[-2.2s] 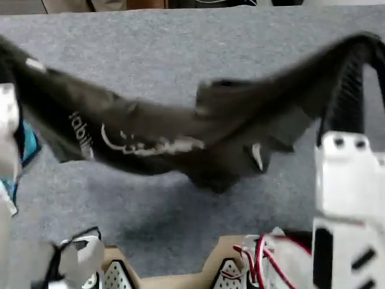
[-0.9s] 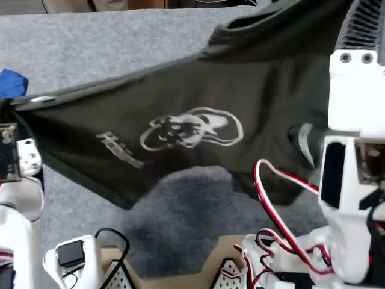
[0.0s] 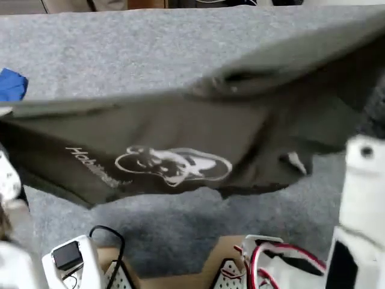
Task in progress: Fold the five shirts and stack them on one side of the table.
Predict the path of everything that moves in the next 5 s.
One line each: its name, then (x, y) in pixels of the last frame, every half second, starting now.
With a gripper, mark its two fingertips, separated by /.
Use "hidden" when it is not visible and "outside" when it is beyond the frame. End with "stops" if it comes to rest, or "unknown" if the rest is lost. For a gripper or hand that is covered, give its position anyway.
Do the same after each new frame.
dark olive T-shirt: (205, 126) (189, 118) (159, 148) (167, 164) (168, 163) (168, 162) (169, 160) (173, 155) stops
left gripper: (0, 118)/(2, 117) (0, 97)/(2, 94) (25, 87)/(29, 86) (58, 101)/(62, 100) (66, 122)/(70, 122) (65, 125)/(69, 125) (68, 126)/(72, 125) (80, 128)/(84, 128) (81, 128)/(85, 128) (82, 130)/(86, 130) (82, 131)/(87, 131)
right gripper: (381, 54)/(384, 53) (347, 15)/(357, 15) outside (241, 69)/(259, 60) (149, 129)/(165, 118) (152, 137)/(157, 134) (176, 120)/(180, 118) (204, 108)/(210, 105) (194, 101)/(208, 94) (182, 104)/(197, 97) (173, 111)/(182, 107)

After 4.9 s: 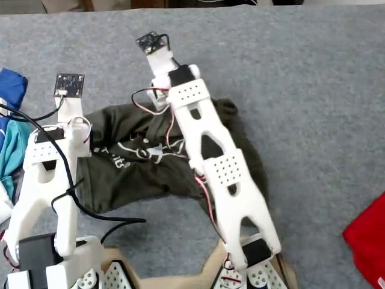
dark olive T-shirt: (173, 157) (173, 157) (174, 153) (178, 143) (185, 134) (182, 148) (197, 141) (211, 110) (199, 84) (192, 69) (199, 97)
left gripper: (82, 131)/(87, 131) (82, 132)/(87, 132) (80, 128)/(84, 128) (70, 115)/(75, 114) (57, 101)/(61, 100) (29, 104)/(34, 102) (20, 121)/(26, 120) (12, 108)/(17, 107) (0, 72)/(4, 71) (0, 58)/(2, 56) (0, 66)/(2, 64)
right gripper: (172, 113)/(182, 107) (175, 107)/(181, 104) (183, 86)/(188, 84) (208, 50)/(213, 48) (239, 28)/(245, 26) (289, 73)/(296, 71) (338, 16)/(347, 16) (363, 0)/(376, 0) outside outside outside

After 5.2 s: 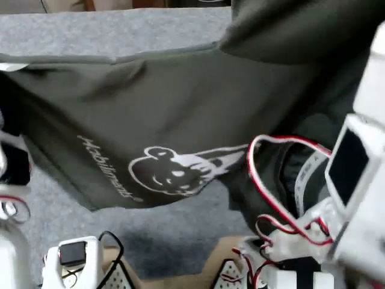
dark olive T-shirt: (202, 108) (200, 105) (199, 101) (211, 129) (187, 129) (180, 123) (183, 123) (182, 138) (183, 149) (187, 154) (187, 156)
left gripper: (0, 69)/(2, 67) (0, 68)/(2, 67) (0, 68)/(2, 66) (0, 89)/(2, 87) (14, 79)/(18, 77) (44, 77)/(49, 76) (79, 84)/(83, 84) (82, 106)/(86, 106) (87, 132)/(91, 132) (93, 155)/(97, 155) (93, 162)/(97, 162)
right gripper: outside outside (366, 0)/(380, 0) (380, 24)/(384, 23) outside outside (242, 14)/(247, 13) (252, 49)/(257, 48) (260, 95)/(265, 95) (270, 145)/(274, 145) (277, 164)/(286, 164)

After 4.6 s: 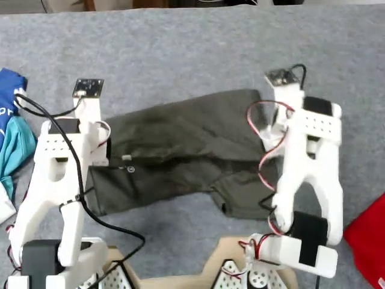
left gripper: (94, 160)/(99, 160) (92, 163)/(96, 163) (90, 167)/(94, 167) (90, 167)/(94, 167) (90, 167)/(95, 167) (91, 167)/(95, 167) (91, 167)/(95, 167) (91, 169)/(96, 169) (91, 169)/(96, 169) (91, 174)/(96, 174) (95, 180)/(99, 180)
right gripper: (271, 155)/(276, 155) (279, 166)/(288, 167) (286, 178)/(301, 179) (275, 176)/(288, 175) (263, 174)/(276, 171) (251, 172)/(263, 167) (255, 172)/(259, 170) (271, 169)/(275, 168) (274, 179)/(278, 178) (273, 181)/(277, 180) (273, 182)/(277, 181)

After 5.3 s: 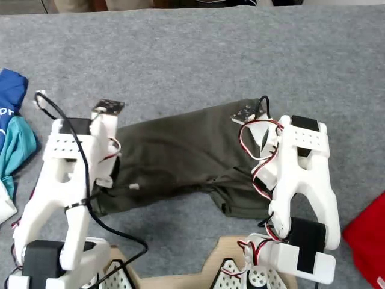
dark olive T-shirt: (191, 160) (191, 160) (186, 160) stops
left gripper: (101, 185)/(105, 186) (104, 193)/(109, 194) (93, 176)/(109, 177) (93, 170)/(114, 171) (101, 171)/(121, 172) (103, 172)/(125, 173) stops
right gripper: (273, 182)/(277, 181) (273, 183)/(277, 182) (260, 187)/(265, 186) (254, 191)/(258, 190) (251, 196)/(256, 195) (249, 198)/(254, 197) (249, 198)/(253, 197) (251, 196)/(255, 195) (253, 194)/(257, 193) (254, 192)/(259, 191) (254, 191)/(259, 190)

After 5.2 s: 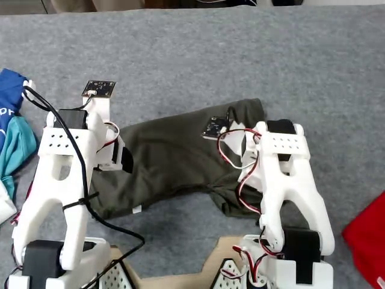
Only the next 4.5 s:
left gripper: (103, 173)/(125, 175) (103, 174)/(125, 176) (103, 175)/(125, 177) (103, 177)/(125, 179) (103, 177)/(125, 179) (103, 177)/(125, 179) (103, 164)/(121, 164) (102, 148)/(114, 146) (97, 146)/(106, 145) (90, 133)/(98, 132)
right gripper: (254, 190)/(259, 189) (253, 192)/(257, 191) (253, 193)/(257, 191) (252, 195)/(259, 193) (251, 199)/(263, 196) (250, 203)/(265, 200) (247, 178)/(262, 174) (236, 130)/(251, 124) (235, 116)/(245, 110) (235, 103)/(244, 98)

